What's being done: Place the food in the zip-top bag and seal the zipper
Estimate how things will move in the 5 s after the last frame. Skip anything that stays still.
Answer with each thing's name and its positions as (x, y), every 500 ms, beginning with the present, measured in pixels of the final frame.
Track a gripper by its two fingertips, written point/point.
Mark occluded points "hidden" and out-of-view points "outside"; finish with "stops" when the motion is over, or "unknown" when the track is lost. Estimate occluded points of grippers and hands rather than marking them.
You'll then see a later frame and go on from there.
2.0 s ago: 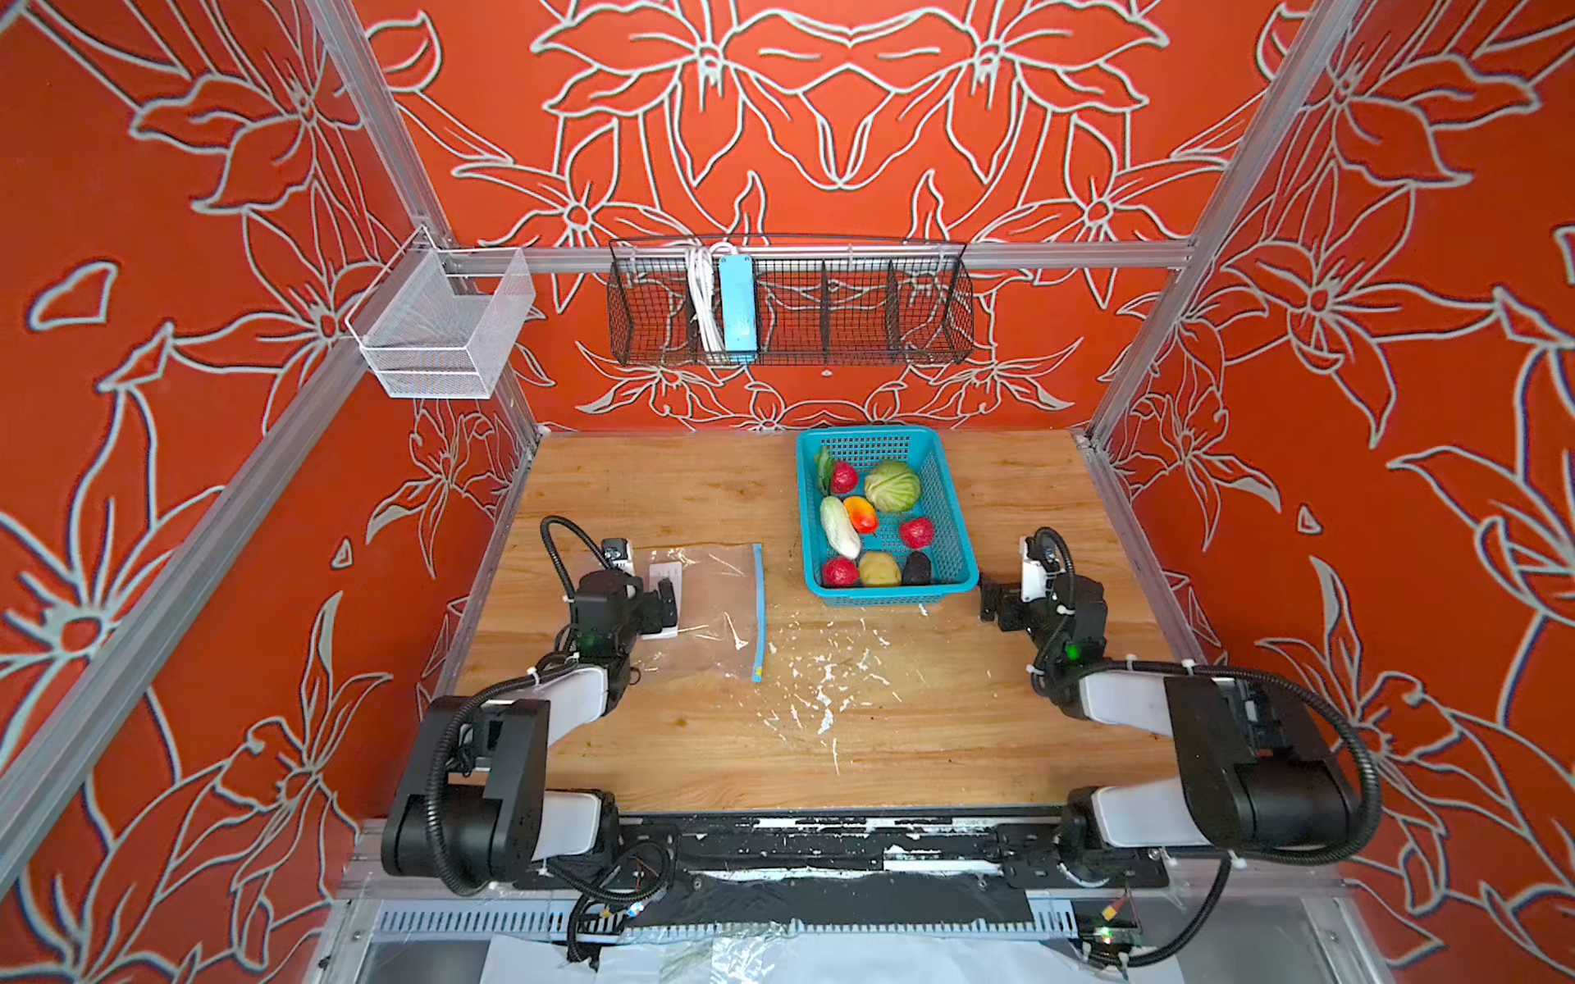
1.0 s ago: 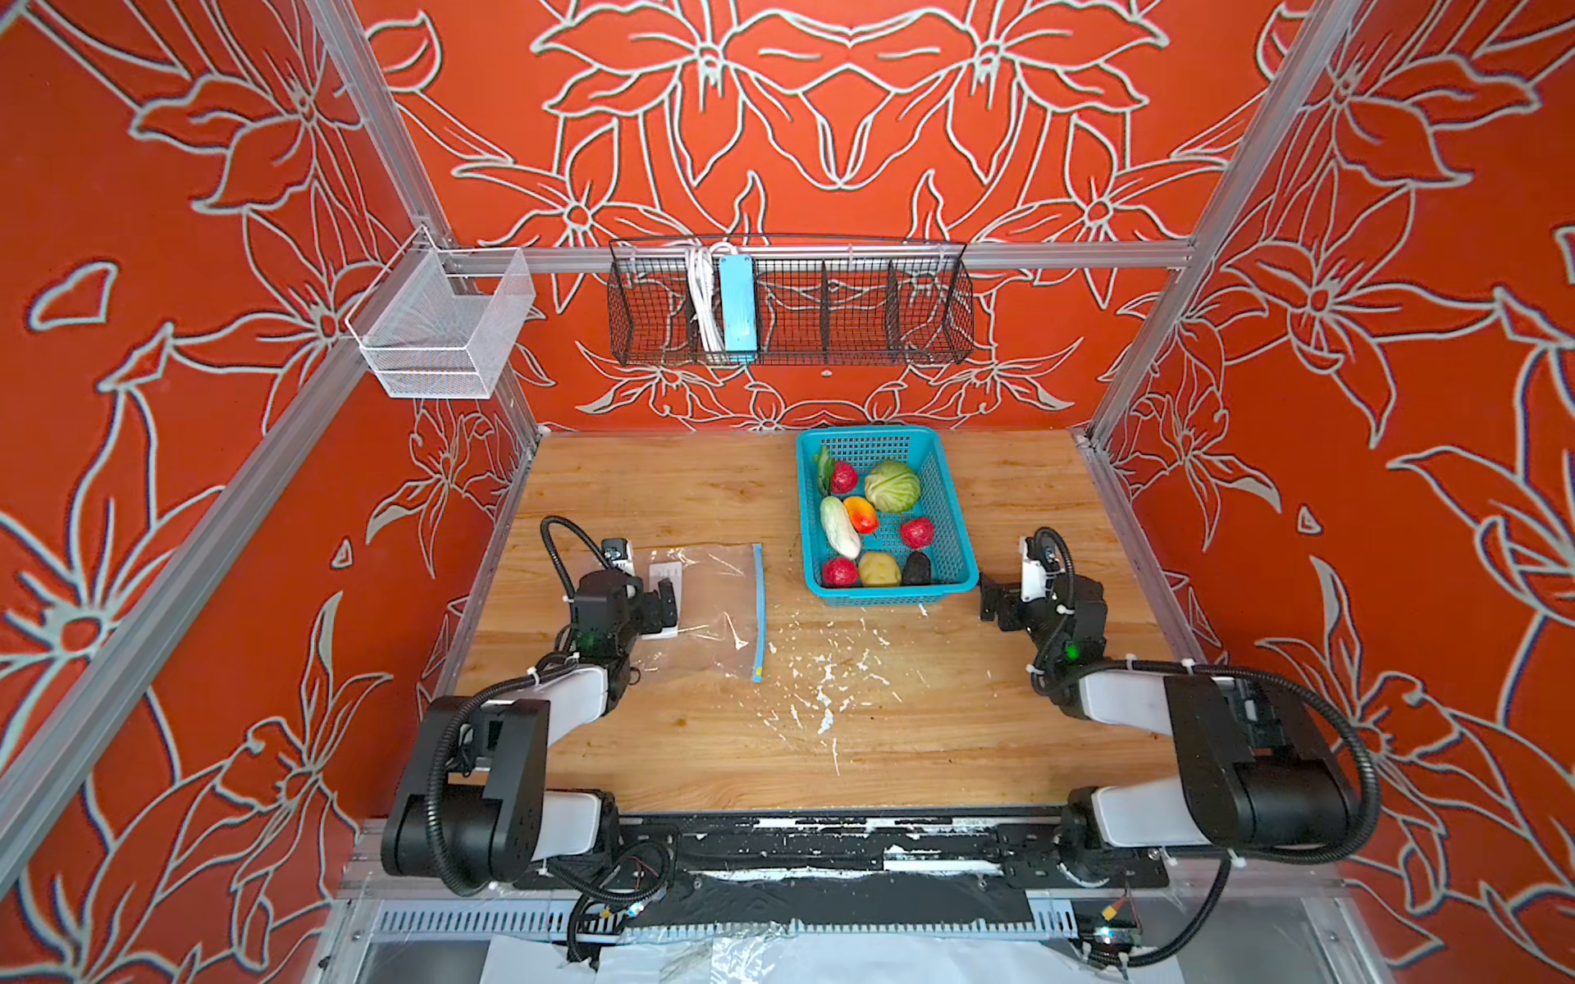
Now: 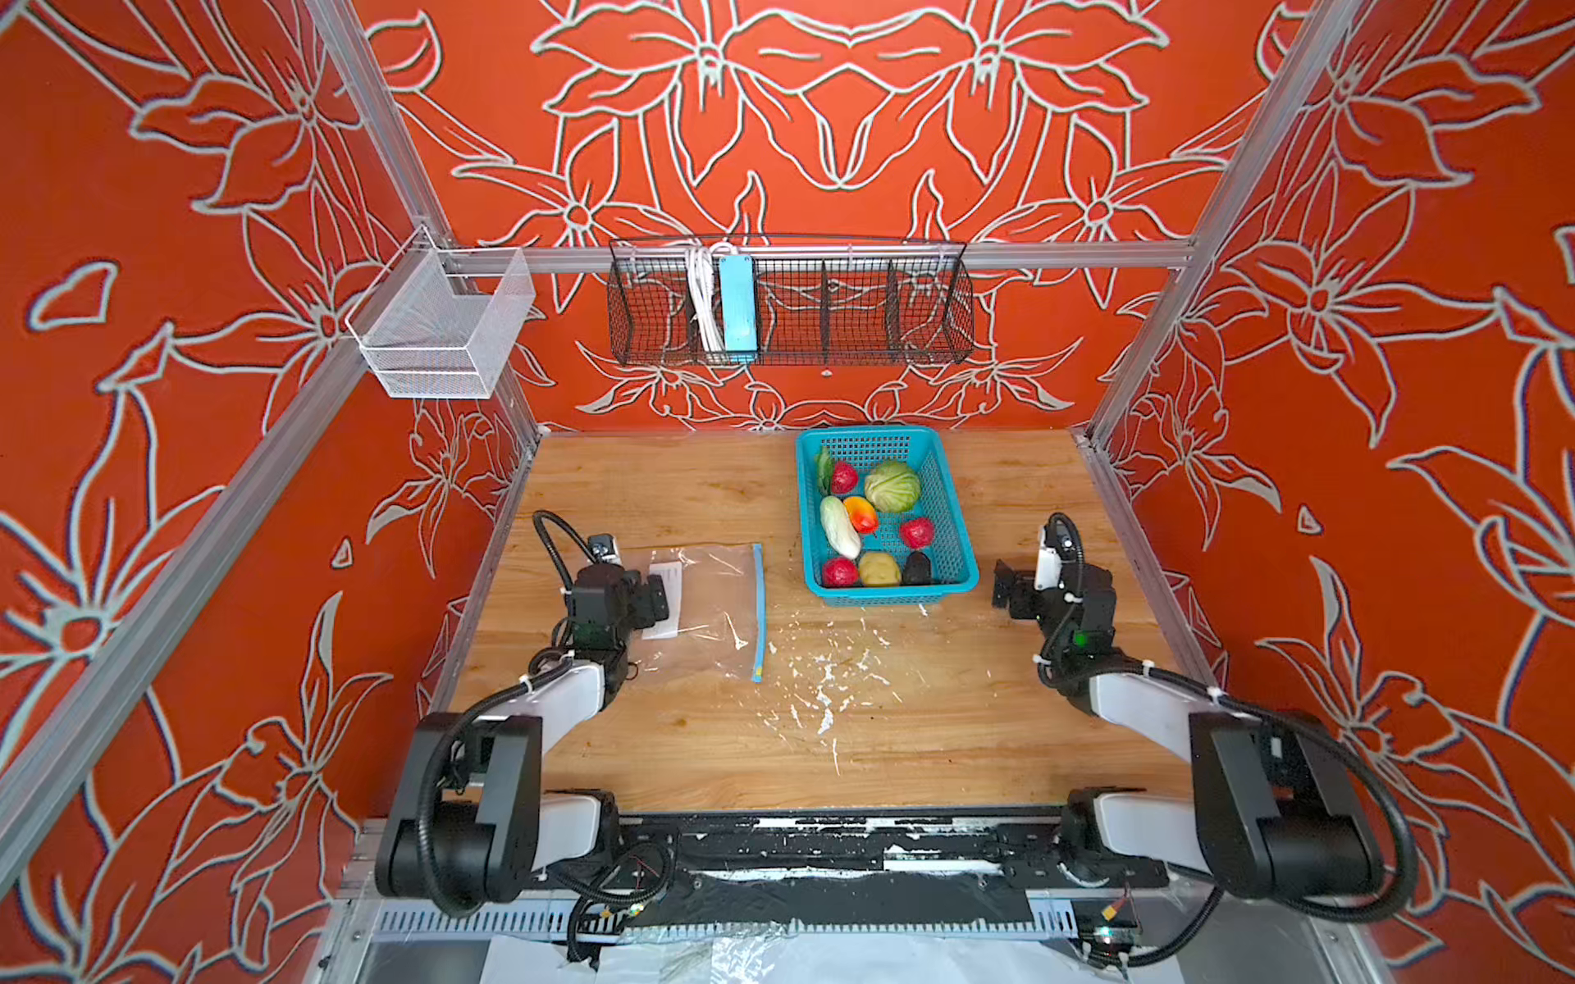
left gripper: (664, 613)/(662, 585) (654, 577)/(643, 550) (690, 558)/(674, 528) (763, 578)/(748, 550) (794, 582)/(745, 591) (788, 591)/(740, 598) (773, 597)/(755, 598) (766, 598)/(760, 598) (770, 586)/(766, 586) (777, 578)/(772, 578) (778, 573)/(773, 573)
right gripper: (997, 603)/(997, 571) (986, 557)/(988, 527) (964, 538)/(966, 506) (949, 535)/(951, 506) (958, 544)/(958, 514) (962, 546)/(962, 517) (962, 546)/(962, 517) (962, 546)/(962, 517) (947, 531)/(947, 501) (925, 517)/(922, 488) (900, 533)/(899, 505)

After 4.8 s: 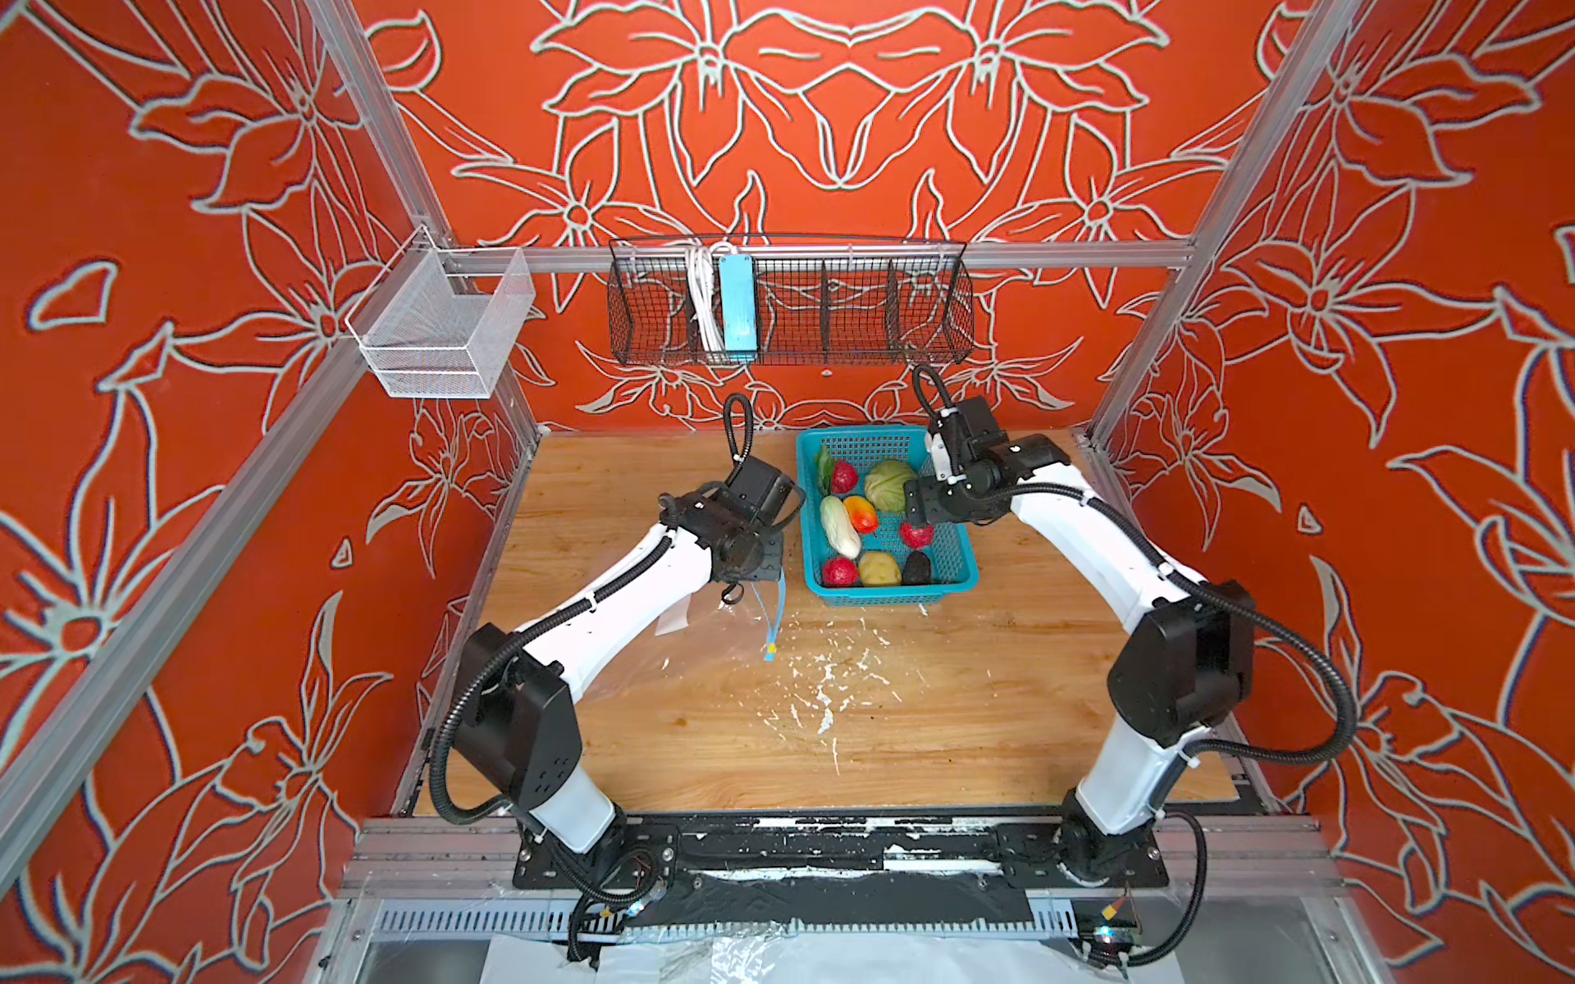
yellow potato: (879, 568) (879, 568) (879, 568) (882, 570) (885, 571) (885, 564) (881, 555) (872, 548) (858, 537) (837, 525) (808, 528)
right gripper: (911, 524)/(906, 494) (879, 550)/(887, 526) (864, 560)/(891, 549) (861, 566)/(901, 561) (865, 570)/(903, 563) (865, 561)/(901, 555) (862, 549)/(896, 544) (856, 541)/(883, 534) (845, 529)/(862, 516) (828, 521)/(838, 502) (799, 524)/(805, 500)

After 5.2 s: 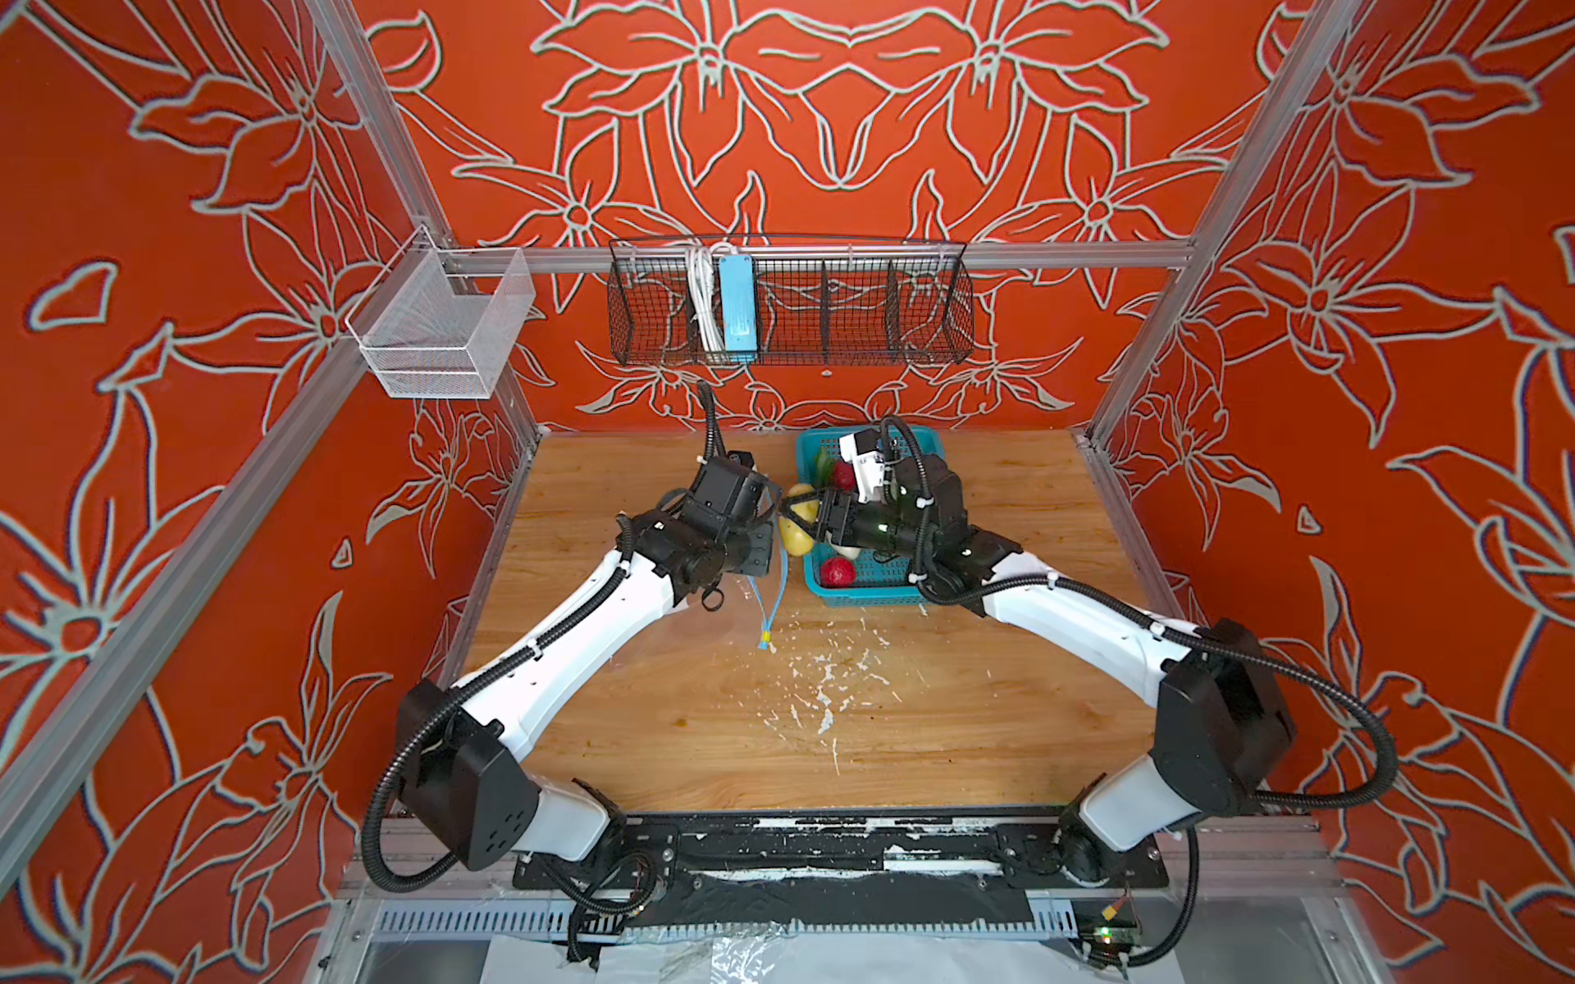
yellow potato: (797, 531) (783, 546) (784, 558) (785, 568) (775, 563) (758, 571) (691, 613) (664, 630) stops
left gripper: (768, 566)/(763, 566) (763, 561)/(758, 561) (763, 551)/(759, 549) (763, 539)/(760, 536) (760, 536)/(758, 534) (756, 529)/(753, 526) (748, 536)/(746, 533) (746, 539)/(743, 536) (747, 547)/(745, 544) (751, 560)/(748, 558) (752, 570)/(750, 567)
right gripper: (787, 526)/(792, 502) (773, 536)/(778, 514) (774, 549)/(775, 527) (775, 561)/(773, 539) (768, 556)/(768, 534) (756, 558)/(758, 531) (792, 548)/(783, 514) (819, 547)/(807, 511) (836, 544)/(832, 513) (851, 535)/(858, 511) (864, 528)/(883, 510)

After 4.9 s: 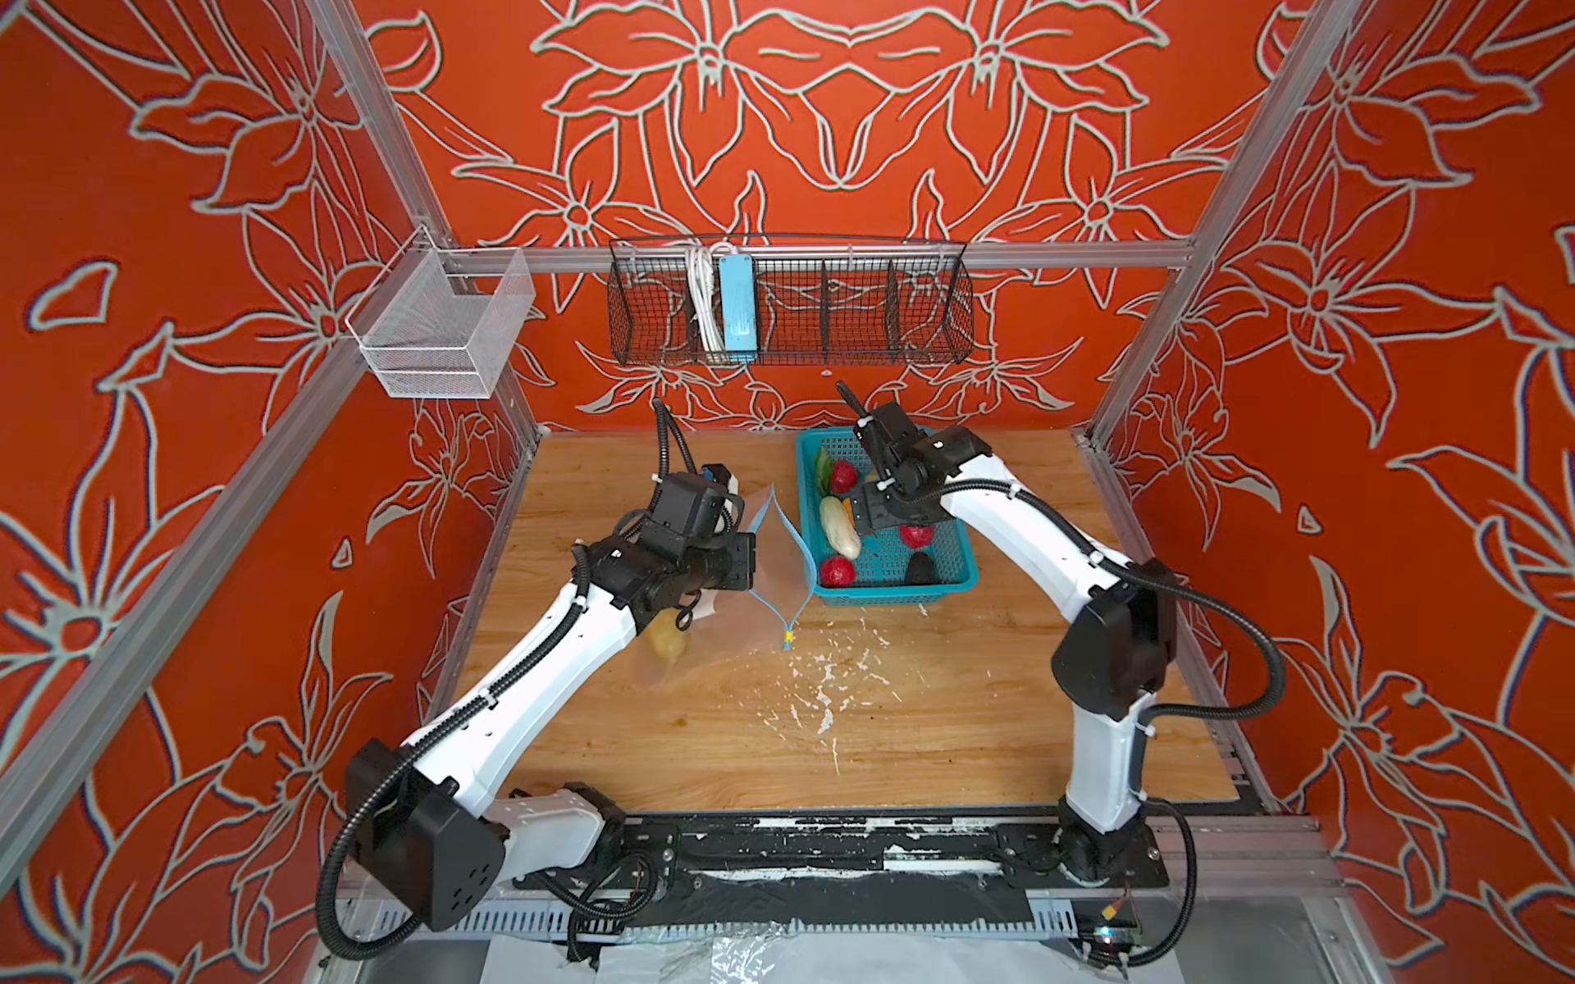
red tomato: (916, 531) (916, 531) (916, 531) (916, 531) (916, 531) (913, 532) (909, 534) (898, 531) (888, 531) (866, 517) (870, 496)
right gripper: (864, 529)/(879, 509) (867, 524)/(902, 512) (872, 523)/(922, 516) (880, 528)/(929, 521) (887, 533)/(932, 522) (888, 535)/(930, 523) (888, 536)/(926, 526) (878, 531)/(915, 524) (872, 527)/(903, 524) (854, 509)/(874, 512) (860, 501)/(870, 483)

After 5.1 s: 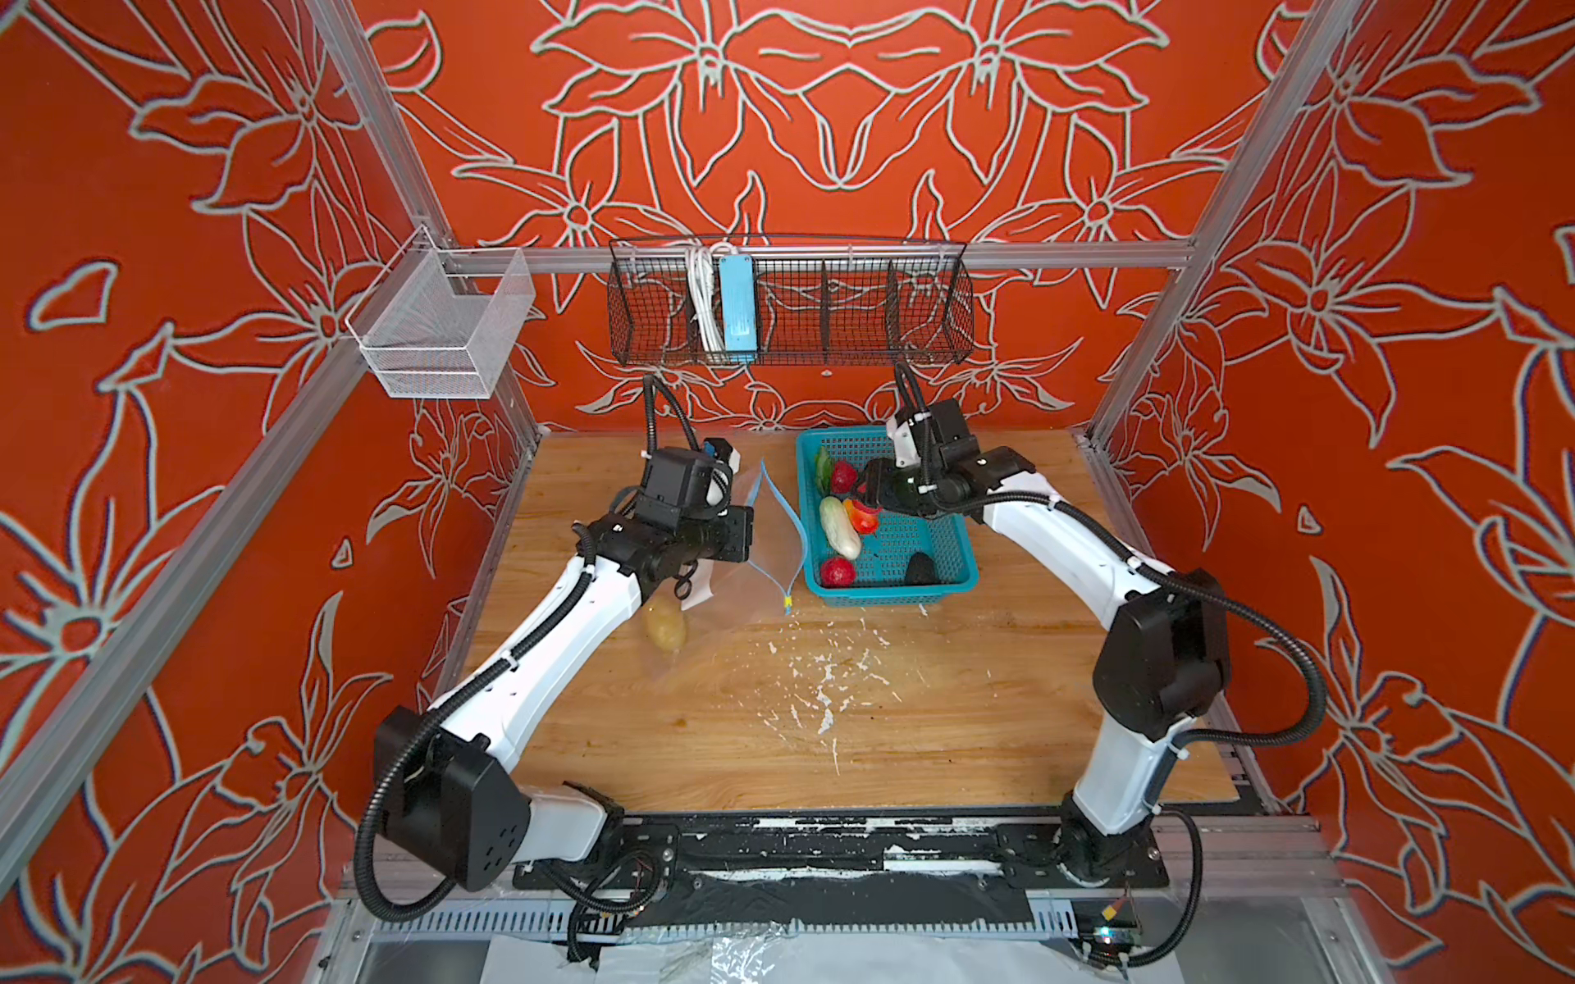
red tomato: (871, 492) (854, 477) (807, 502) (783, 510) (766, 523) (759, 529) (748, 529) (711, 566) (694, 581) stops
right gripper: (861, 499)/(869, 477) (842, 487)/(851, 462) (797, 509)/(805, 487) (771, 515)/(778, 493) (756, 530)/(762, 506) (750, 539)/(754, 511) (743, 546)/(743, 509) (745, 529)/(741, 495) (763, 515)/(759, 483) (792, 504)/(789, 473) (814, 498)/(812, 469)

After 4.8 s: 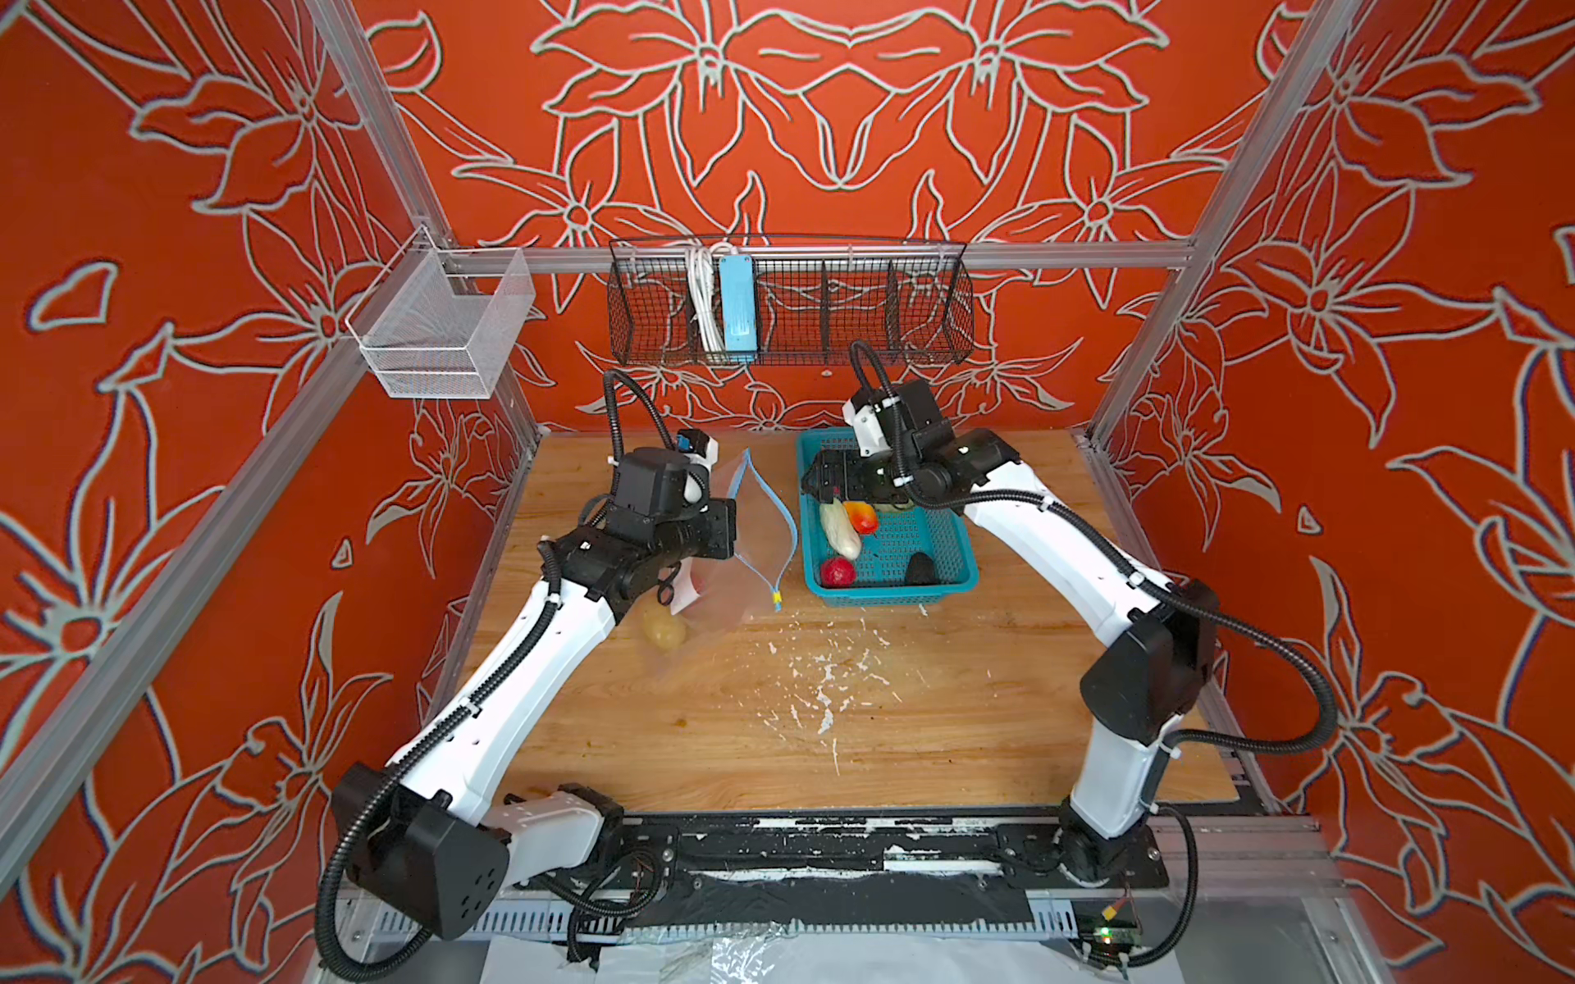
right gripper: (810, 497)/(807, 467) (820, 500)/(819, 471) (830, 509)/(837, 481) (834, 511)/(856, 490) (836, 509)/(867, 496) (838, 509)/(872, 501) (839, 510)/(872, 508) (839, 513)/(870, 515) (844, 516)/(873, 518) stops

